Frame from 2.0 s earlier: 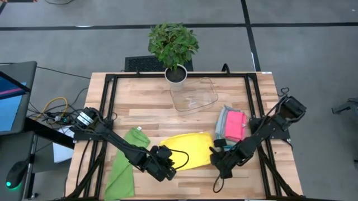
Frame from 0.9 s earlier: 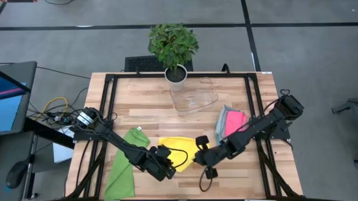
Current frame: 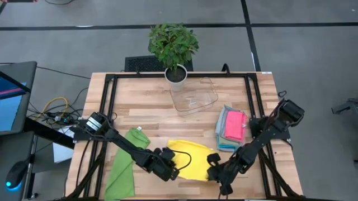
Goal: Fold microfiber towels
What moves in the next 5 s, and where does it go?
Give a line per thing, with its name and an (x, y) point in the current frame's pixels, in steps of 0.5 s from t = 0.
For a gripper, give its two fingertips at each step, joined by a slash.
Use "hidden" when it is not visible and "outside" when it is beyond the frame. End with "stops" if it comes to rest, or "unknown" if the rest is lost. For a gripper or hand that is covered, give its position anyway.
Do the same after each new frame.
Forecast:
robot's left gripper: (173, 162)/(175, 164) (176, 153)/(178, 155) (188, 160)/(189, 161) (196, 177)/(196, 177) (194, 178)/(194, 178) (194, 177)/(194, 177) (191, 178)/(191, 178) (186, 183)/(186, 183) (173, 177)/(173, 177) (176, 170)/(176, 170) (177, 171)/(177, 171)
robot's right gripper: (209, 180)/(208, 179) (209, 184)/(209, 183) (207, 184)/(206, 183) (207, 184)/(206, 184) (208, 186)/(207, 185) (207, 186)/(207, 185) (198, 184)/(198, 183) (192, 179)/(191, 178) (192, 183)/(192, 182) (187, 182)/(187, 181) (182, 178)/(181, 177)

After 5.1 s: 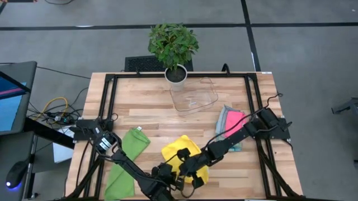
robot's right gripper: (180, 176)/(180, 175) (177, 172)/(177, 171) (175, 171)/(174, 169) (178, 171)/(175, 163) (204, 176)/(199, 169) (207, 189)/(202, 183) (205, 185)/(201, 180) (207, 186)/(206, 185) (206, 182)/(206, 182) (204, 169)/(204, 168) (201, 163)/(201, 162)

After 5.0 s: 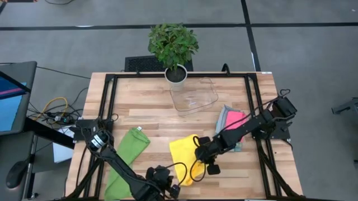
robot's left gripper: (173, 176)/(173, 176) (181, 194)/(181, 194) (188, 185)/(188, 185) (191, 186)/(191, 186) (183, 177)/(183, 177) (181, 172)/(181, 172) (191, 178)/(191, 178) (186, 173)/(186, 173) (187, 173)/(187, 173) (188, 176)/(188, 176) (188, 176)/(188, 176)
robot's right gripper: (201, 163)/(201, 162) (203, 163)/(203, 160) (202, 164)/(201, 159) (200, 164)/(199, 159) (200, 164)/(199, 159) (200, 164)/(199, 159) (200, 164)/(199, 160) (201, 163)/(200, 158) (211, 158)/(209, 151) (210, 171)/(208, 165) (203, 170)/(202, 164)

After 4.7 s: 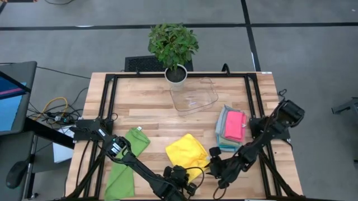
robot's right gripper: (207, 173)/(205, 167) (204, 169)/(203, 164) (207, 162)/(206, 161) (211, 153)/(211, 151) (215, 169)/(215, 166) (211, 165)/(212, 159) (212, 159)/(213, 156) (212, 165)/(211, 163) (207, 167)/(207, 165) (210, 158)/(210, 156) (211, 161)/(211, 158)

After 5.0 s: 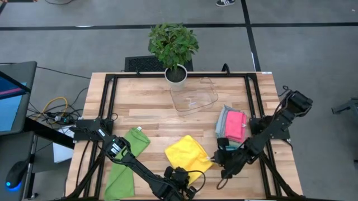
robot's left gripper: (188, 178)/(188, 178) (188, 178)/(188, 178) (190, 181)/(190, 181) (188, 171)/(188, 171) (186, 182)/(186, 182) (184, 176)/(184, 176) (184, 176)/(184, 176) (186, 176)/(186, 176) (194, 183)/(196, 191) (190, 177)/(194, 185) (186, 177)/(189, 185)
robot's right gripper: (211, 161)/(211, 158) (202, 166)/(202, 164) (203, 155)/(203, 153) (202, 154)/(202, 152) (204, 159)/(204, 156) (204, 160)/(204, 157) (204, 152)/(204, 150) (211, 162)/(210, 159) (218, 174)/(214, 168) (212, 167)/(208, 161) (208, 165)/(206, 161)

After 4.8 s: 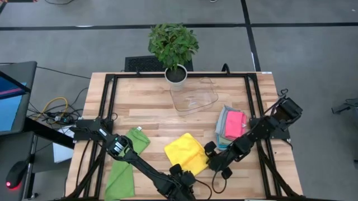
yellow microfiber towel: (187, 156) (189, 158) (190, 159) (189, 155) (185, 148) (178, 142) (185, 147) (192, 168) (184, 157) (179, 156) (176, 156)
robot's left gripper: (187, 178)/(191, 186) (185, 177)/(187, 180) (190, 183)/(190, 183) (192, 176)/(192, 176) (186, 168)/(186, 168) (180, 160)/(180, 160) (184, 165)/(184, 165) (188, 180)/(188, 180) (180, 168)/(180, 168) (176, 168)/(176, 168) (169, 167)/(169, 167)
robot's right gripper: (209, 166)/(206, 161) (207, 163)/(206, 161) (211, 165)/(211, 164) (208, 153)/(208, 153) (199, 145)/(199, 145) (194, 138)/(194, 138) (201, 144)/(201, 144) (209, 162)/(209, 162) (196, 144)/(196, 144) (188, 144)/(188, 143) (178, 142)/(178, 141)

